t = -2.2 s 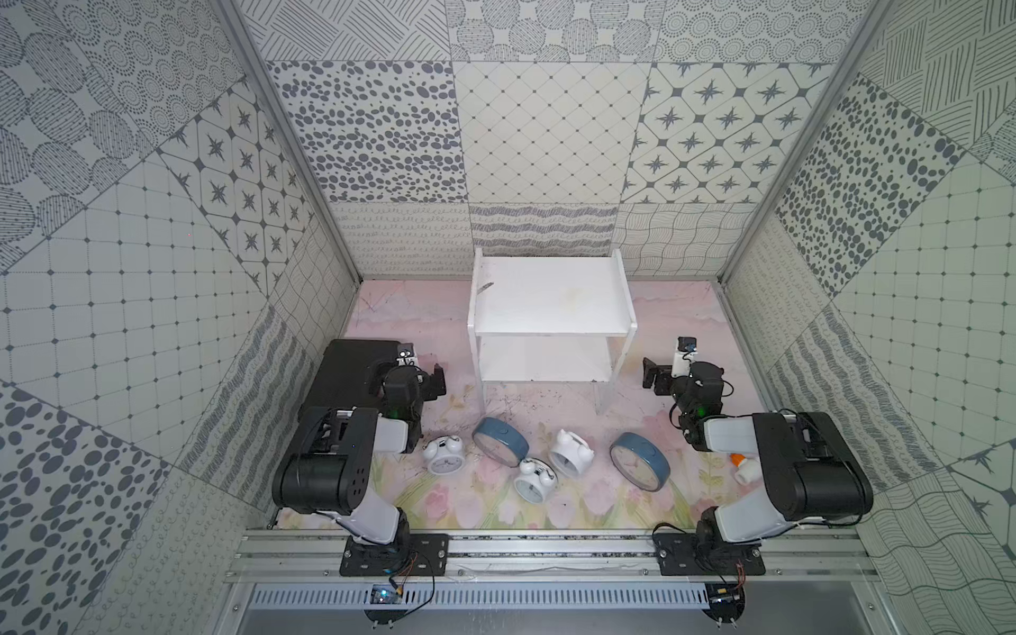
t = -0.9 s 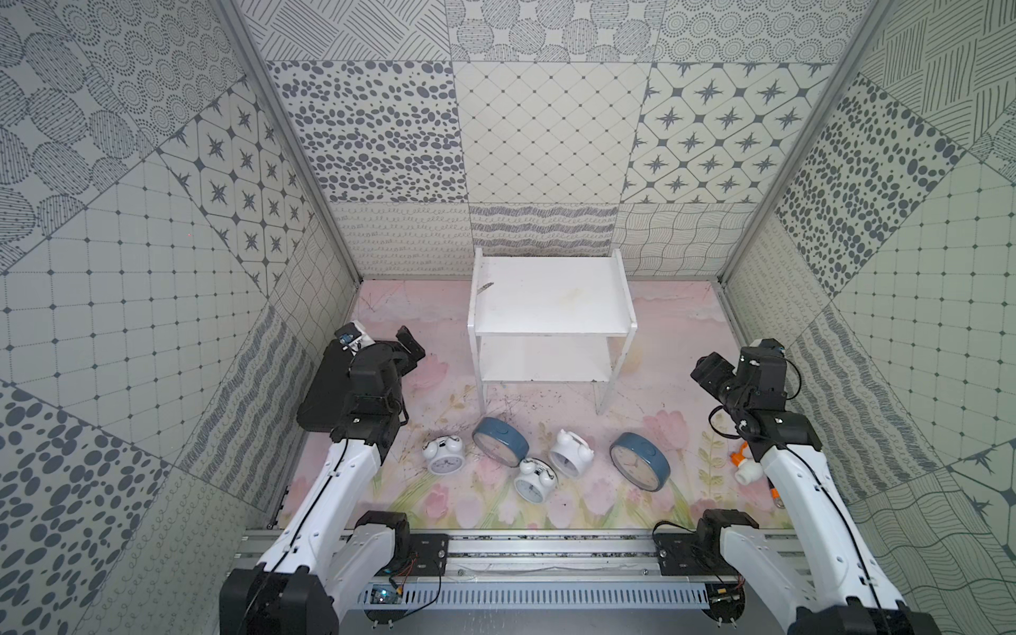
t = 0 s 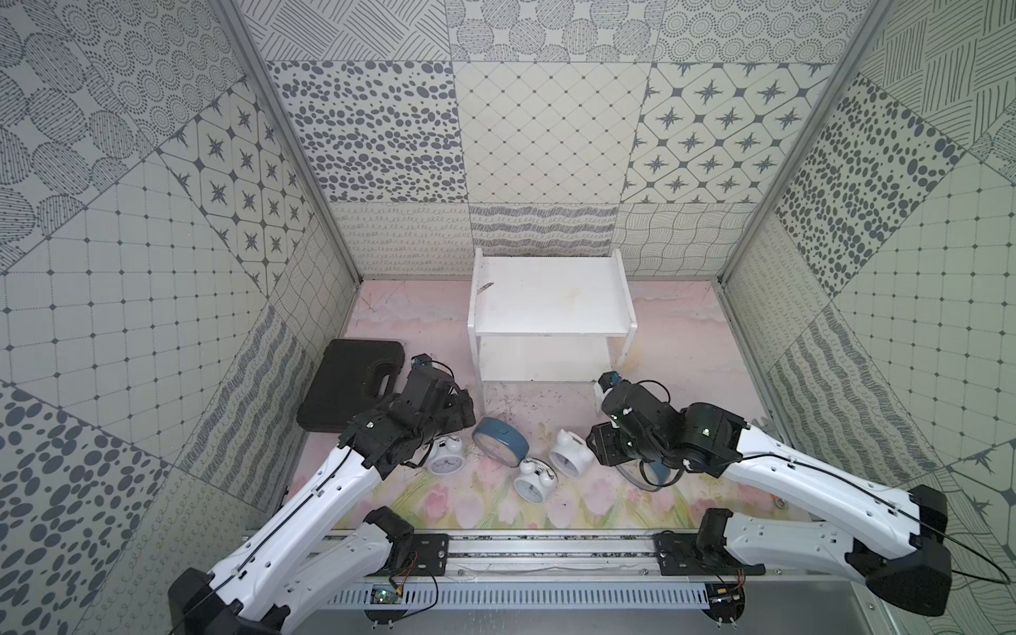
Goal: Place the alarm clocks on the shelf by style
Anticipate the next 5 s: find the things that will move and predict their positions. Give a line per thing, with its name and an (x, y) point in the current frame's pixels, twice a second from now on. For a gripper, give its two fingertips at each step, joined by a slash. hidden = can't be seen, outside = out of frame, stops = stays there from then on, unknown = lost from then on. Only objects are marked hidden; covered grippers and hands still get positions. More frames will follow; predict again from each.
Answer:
white twin-bell alarm clock with white handle: (571, 454) (571, 454) (570, 455) (572, 454) (576, 446) (542, 458) (528, 456) (538, 433) (539, 418) (543, 415) (546, 401)
robot's left gripper: (433, 412)/(471, 402) (446, 413)/(479, 404) (451, 411)/(482, 402) (453, 416)/(482, 407) (454, 408)/(486, 400) (510, 387)/(534, 391) (526, 377)/(534, 383) (544, 394)/(547, 399) (545, 398)/(546, 402) (547, 393)/(547, 397) (552, 380)/(553, 383)
robot's right gripper: (588, 441)/(608, 436) (572, 443)/(588, 436) (571, 446)/(584, 440) (578, 443)/(581, 441) (592, 435)/(595, 433) (562, 439)/(563, 436) (559, 432)/(560, 429) (567, 406)/(568, 404) (569, 393)/(570, 391) (569, 388)/(569, 387) (570, 374)/(571, 373)

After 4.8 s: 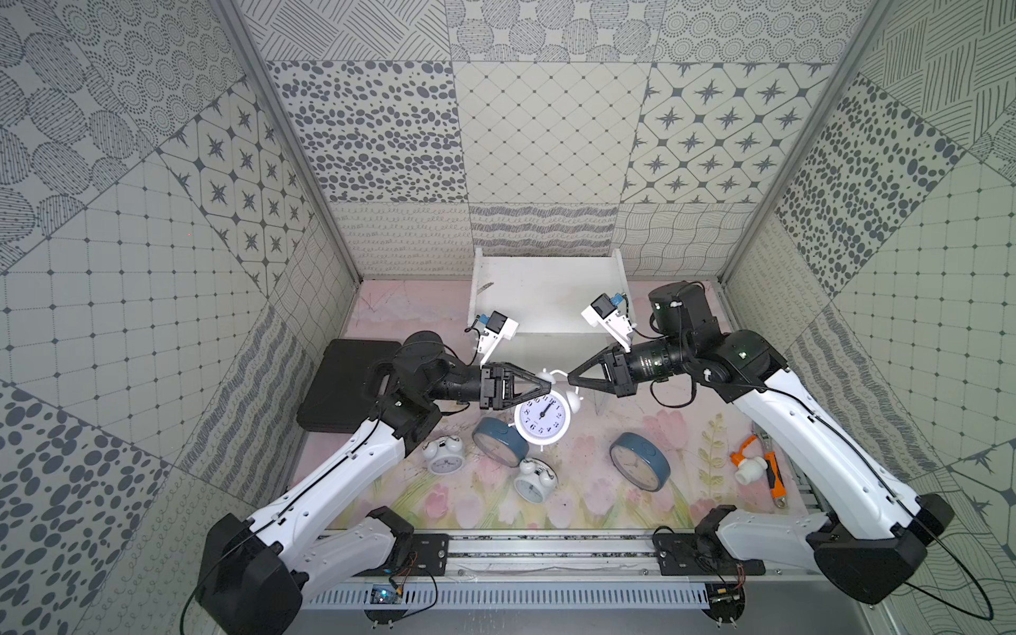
white twin-bell alarm clock with white handle: (544, 411) (549, 386) (551, 384) (551, 370) (551, 335) (548, 322) (548, 321) (548, 321) (544, 312) (524, 283) (496, 259)
robot's left gripper: (549, 387)/(549, 390) (548, 381)/(550, 385) (544, 379)/(545, 382) (542, 365)/(544, 364) (542, 333)/(541, 330) (539, 322)/(536, 320) (541, 319)/(536, 318) (541, 321)/(537, 320) (540, 320)/(534, 319) (462, 303)/(478, 286) (415, 381)/(441, 357)
robot's right gripper: (569, 380)/(570, 379) (576, 361)/(577, 360) (576, 362)/(579, 359) (589, 349)/(606, 337) (580, 350)/(587, 346) (566, 347)/(576, 343) (565, 332)/(572, 327) (563, 335)/(569, 330) (560, 333)/(565, 328) (540, 273)/(549, 262) (508, 272)/(516, 259)

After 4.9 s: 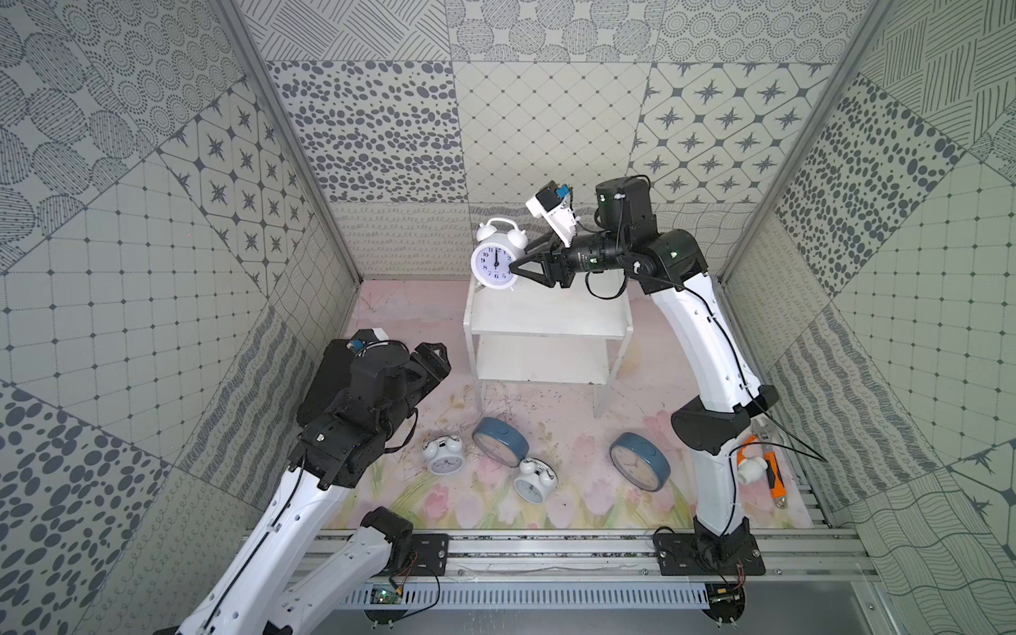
robot's left gripper: (418, 371)/(443, 347) (421, 395)/(445, 375) (428, 398)/(451, 380) (431, 397)/(454, 379) (433, 396)/(456, 379) (433, 397)/(456, 380) (433, 394)/(459, 376) (433, 419)/(457, 403) (459, 432)/(480, 421) (471, 437)/(492, 428) (473, 437)/(494, 428)
robot's right gripper: (510, 268)/(518, 255) (507, 275)/(516, 261) (505, 277)/(515, 264) (504, 279)/(518, 261) (504, 285)/(522, 263) (507, 285)/(526, 263) (543, 274)/(574, 249) (575, 439)/(596, 417) (541, 470)/(561, 455) (536, 475)/(548, 465) (539, 473)/(545, 469)

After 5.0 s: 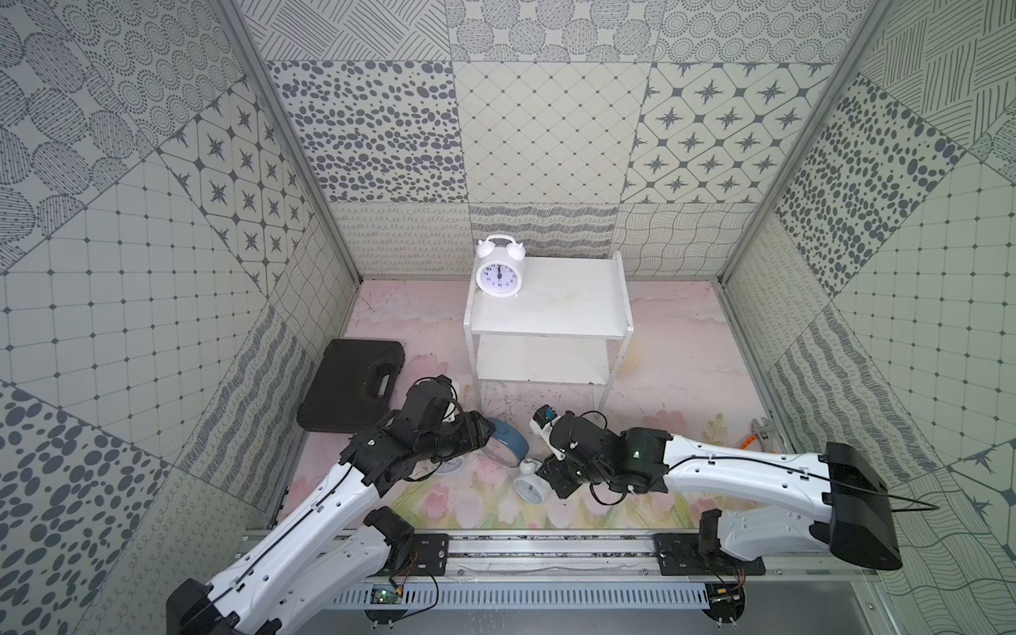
white twin-bell alarm clock with metal handle: (533, 481) (538, 488) (541, 479) (544, 460) (548, 448) (551, 441) (554, 413) (556, 391) stops
robot's left gripper: (473, 437)/(494, 428) (479, 435)/(501, 427) (523, 419)/(535, 418) (540, 423)/(539, 428) (545, 433)/(544, 437) (547, 428)/(546, 433) (545, 402)/(548, 404) (548, 381)/(547, 382) stops
robot's right gripper: (539, 473)/(545, 469) (554, 469)/(555, 468) (567, 461)/(567, 460) (571, 442)/(571, 441) (577, 423)/(577, 422) (577, 416)/(577, 415) (585, 399)/(593, 384) (575, 405)/(583, 391) (569, 403)/(575, 392) stops

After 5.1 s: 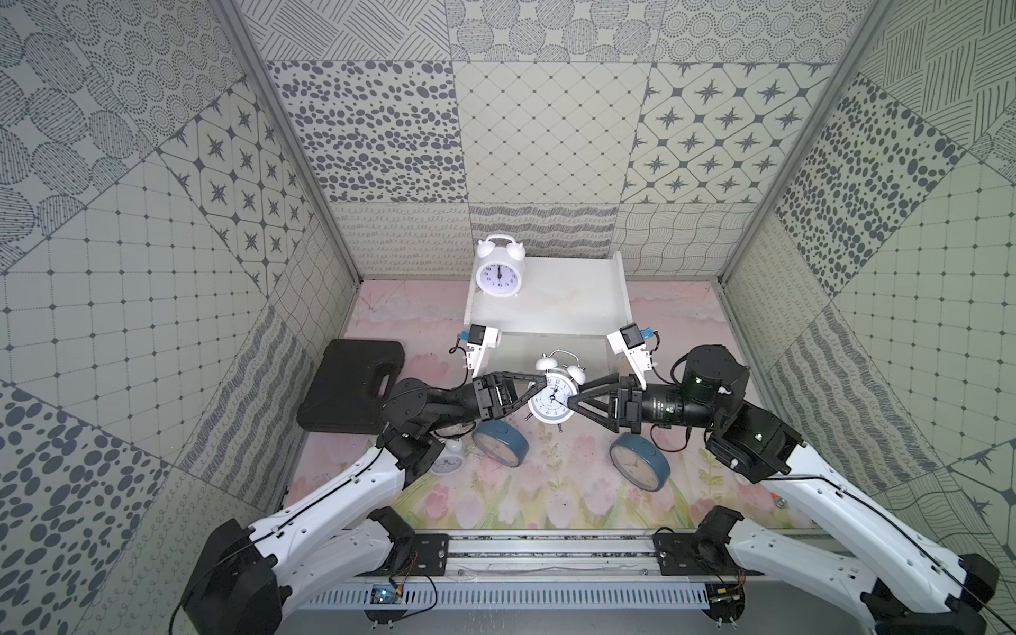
white twin-bell alarm clock with metal handle: (554, 392) (558, 395) (565, 394) (571, 344) (563, 284) (565, 275) (571, 271) stops
robot's left gripper: (549, 381)/(545, 383) (538, 382)/(537, 386) (522, 395)/(528, 398) (515, 400)/(525, 401) (509, 403)/(523, 403) stops
robot's right gripper: (569, 402)/(573, 393) (571, 404)/(577, 394) (579, 406)/(586, 394) (584, 355)/(593, 339) (575, 290)/(585, 274) (578, 284)/(586, 268) (581, 280)/(592, 264) (581, 281)/(593, 266) (582, 283)/(593, 268) (581, 284)/(595, 267) (579, 291)/(597, 269)

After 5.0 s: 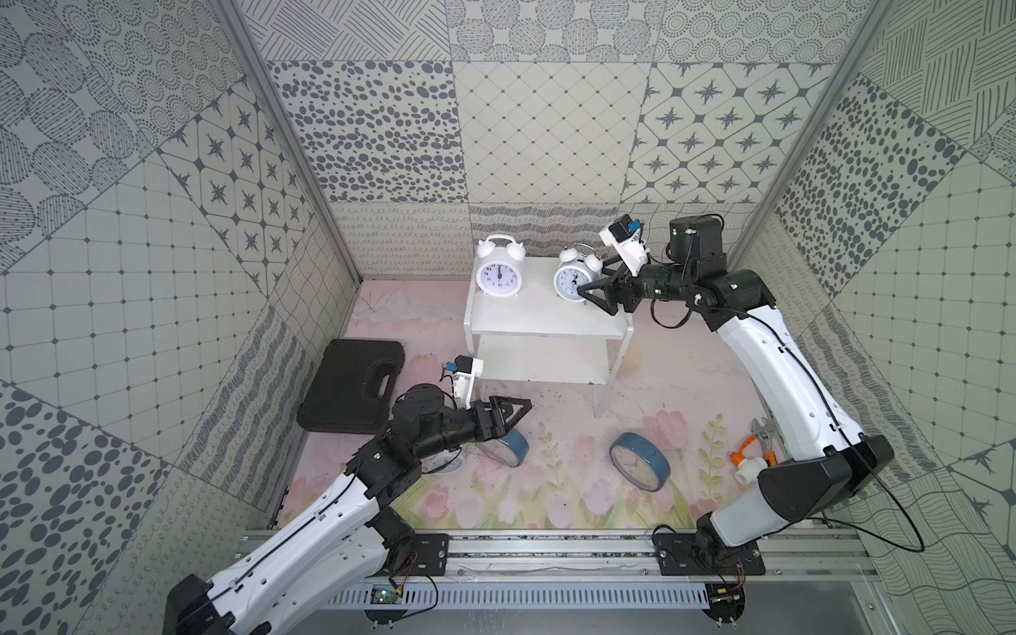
robot's left gripper: (513, 408)/(530, 405) (514, 407)/(530, 404) (513, 406)/(529, 404) (504, 401)/(523, 400) (466, 406)/(490, 397) (423, 432)/(454, 414) (401, 446)/(428, 418) (397, 458)/(419, 429) (397, 464)/(419, 434) stops
robot's right gripper: (579, 291)/(597, 269) (585, 291)/(606, 268) (589, 288)/(611, 266) (594, 302)/(623, 279) (555, 429)/(576, 399) (488, 467)/(511, 440) (445, 459)/(467, 431) (433, 462)/(451, 435) (430, 451)/(448, 425) (435, 448)/(445, 434) (440, 450)/(445, 442)

